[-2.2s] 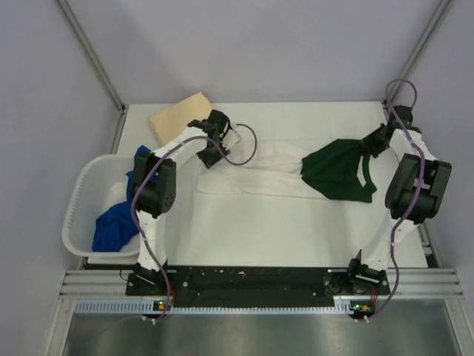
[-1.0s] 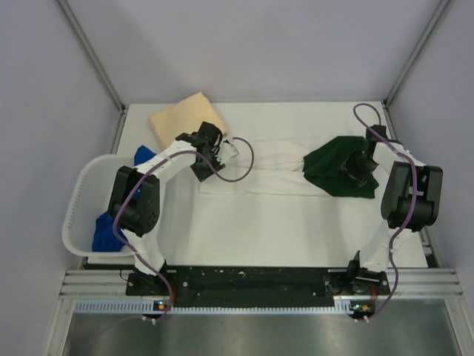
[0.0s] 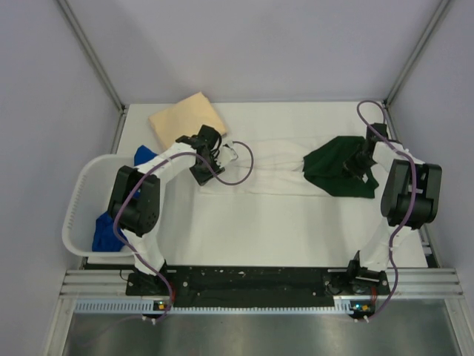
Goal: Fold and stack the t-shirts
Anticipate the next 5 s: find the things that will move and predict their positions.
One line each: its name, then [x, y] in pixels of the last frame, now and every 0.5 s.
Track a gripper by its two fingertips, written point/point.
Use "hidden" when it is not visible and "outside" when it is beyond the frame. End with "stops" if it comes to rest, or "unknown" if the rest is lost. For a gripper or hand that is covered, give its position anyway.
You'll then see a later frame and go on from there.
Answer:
robot's left gripper: [200, 178]/[204, 185] [200, 178]/[204, 184] [200, 178]/[204, 185] [231, 146]/[236, 153] [287, 156]/[294, 160] [290, 158]/[298, 160] [295, 157]/[298, 158] [298, 154]/[298, 154] [298, 152]/[298, 152] [297, 147]/[297, 147] [306, 156]/[306, 156]
robot's right gripper: [341, 175]/[341, 175] [315, 153]/[315, 153] [300, 153]/[301, 154] [300, 135]/[313, 140] [319, 127]/[329, 127] [318, 134]/[324, 134] [318, 133]/[323, 133] [319, 135]/[321, 135] [320, 137]/[320, 137] [322, 138]/[323, 138] [336, 157]/[336, 158]

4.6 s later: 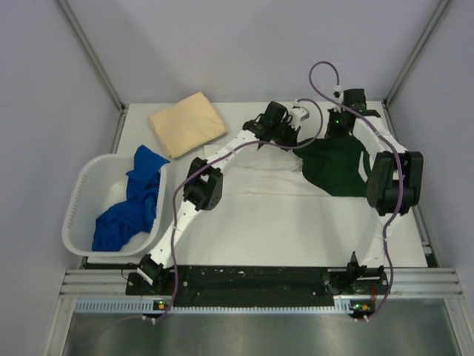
white and green printed t-shirt: [287, 168] [287, 168] [287, 168] [287, 168] [287, 168] [287, 168] [287, 168] [287, 166] [283, 171] [281, 176] [284, 174]
robot's left gripper: [298, 148]/[298, 148] [306, 156]/[306, 156] [308, 138]/[308, 138] [306, 163]/[306, 163] [308, 167]/[308, 167] [306, 176]/[304, 182] [297, 164]/[295, 174] [225, 144]/[228, 150] [215, 176]/[218, 182] [213, 172]/[217, 178] [209, 199]/[214, 206]
robot's right gripper: [326, 138]/[326, 138] [341, 167]/[341, 167] [345, 149]/[346, 149] [347, 171]/[348, 171] [348, 179]/[354, 183] [347, 167]/[354, 171] [351, 178]/[352, 178] [354, 182]/[355, 183] [356, 157]/[357, 157] [357, 143]/[365, 152] [353, 151]/[353, 151]

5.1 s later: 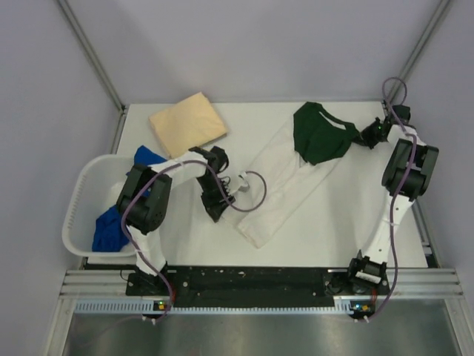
white and green printed t-shirt: [286, 173] [285, 172] [285, 172] [285, 173] [286, 170] [287, 165] [287, 162] stops
robot's left gripper: [215, 215]/[218, 222] [226, 220]/[224, 231] [222, 211]/[217, 226] [224, 221]/[222, 229] [223, 237]/[223, 237] [241, 193]/[241, 193] [253, 158]/[253, 158] [256, 152]/[256, 152] [249, 128]/[255, 136] [261, 158]/[262, 161] [262, 151]/[263, 154]
robot's right gripper: [348, 139]/[348, 140] [338, 126]/[349, 137] [285, 168]/[298, 154] [271, 261]/[265, 239] [272, 254]/[271, 253] [290, 219]/[290, 219] [305, 181]/[306, 180] [310, 170]/[310, 168] [325, 149]/[335, 142] [298, 168]/[298, 168] [300, 169]/[300, 169]

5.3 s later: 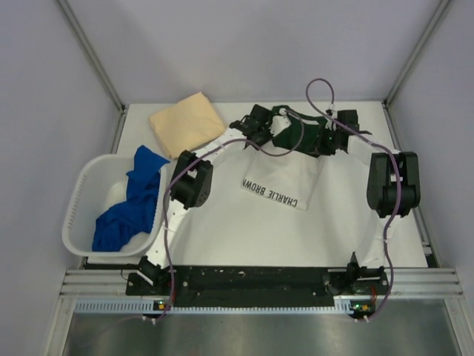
white and green printed t-shirt: [287, 157] [287, 157] [287, 157] [287, 160] [284, 167] [272, 187] [272, 187] [271, 182] [270, 180] [270, 182] [272, 185]
robot's left gripper: [259, 140]/[261, 144] [252, 146]/[256, 155] [254, 185]/[250, 200] [250, 187]/[250, 189] [241, 199]/[241, 199] [234, 200]/[234, 200] [242, 162]/[242, 162] [249, 153]/[249, 153] [241, 145]/[245, 154] [247, 156]/[250, 159] [244, 190]/[246, 192]
robot's right gripper: [309, 152]/[309, 152] [314, 152]/[323, 150] [298, 219]/[302, 201] [303, 205]/[303, 204] [298, 211]/[298, 210] [301, 218]/[301, 218] [308, 180]/[308, 180] [310, 170]/[311, 170] [312, 163]/[319, 161] [297, 167]/[297, 167] [299, 202]/[300, 202]

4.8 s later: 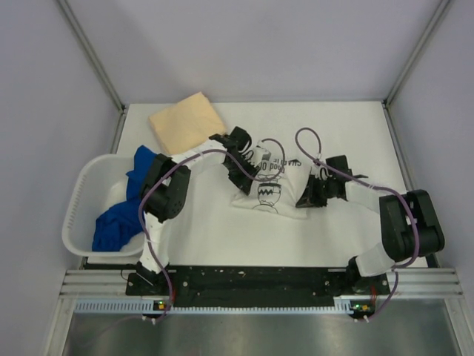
white and green printed t-shirt: [272, 185] [272, 185] [271, 185] [270, 183] [269, 180] [266, 181] [260, 176] [243, 158] [220, 135] [204, 121] [194, 120]
robot's left gripper: [246, 191]/[249, 193] [238, 178]/[244, 183] [246, 153]/[256, 159] [247, 157]/[247, 158] [226, 145]/[241, 151] [229, 156]/[246, 160] [236, 167]/[236, 167] [210, 144]/[210, 144] [187, 130]/[187, 130] [169, 120]/[169, 120] [158, 115]/[158, 115]
robot's right gripper: [297, 204]/[298, 205] [307, 181]/[319, 185] [300, 166]/[310, 172] [299, 168]/[300, 169] [297, 164]/[298, 164] [289, 160]/[290, 160] [285, 157]/[286, 157] [263, 129]/[264, 129] [237, 105]/[238, 105] [222, 91]/[223, 91] [213, 88]/[214, 88]

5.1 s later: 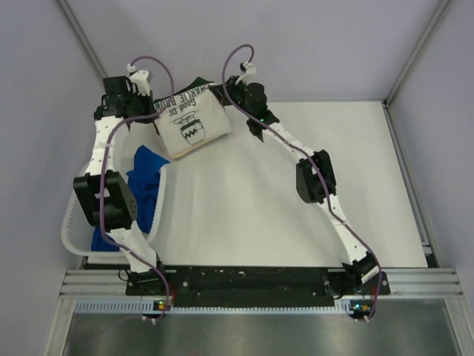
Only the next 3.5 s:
robot's left gripper: [157, 116]/[157, 116] [156, 116]/[156, 116] [141, 116]/[155, 116] [134, 119]/[156, 121] [144, 112]/[167, 119] [164, 173]/[185, 186] [160, 178]/[183, 186] [160, 178]/[183, 186]
robot's right gripper: [211, 88]/[211, 88] [210, 89]/[211, 89] [216, 87]/[236, 83] [246, 90]/[269, 83] [303, 132]/[330, 127] [321, 174]/[348, 173] [326, 178]/[353, 180] [327, 177]/[354, 179]

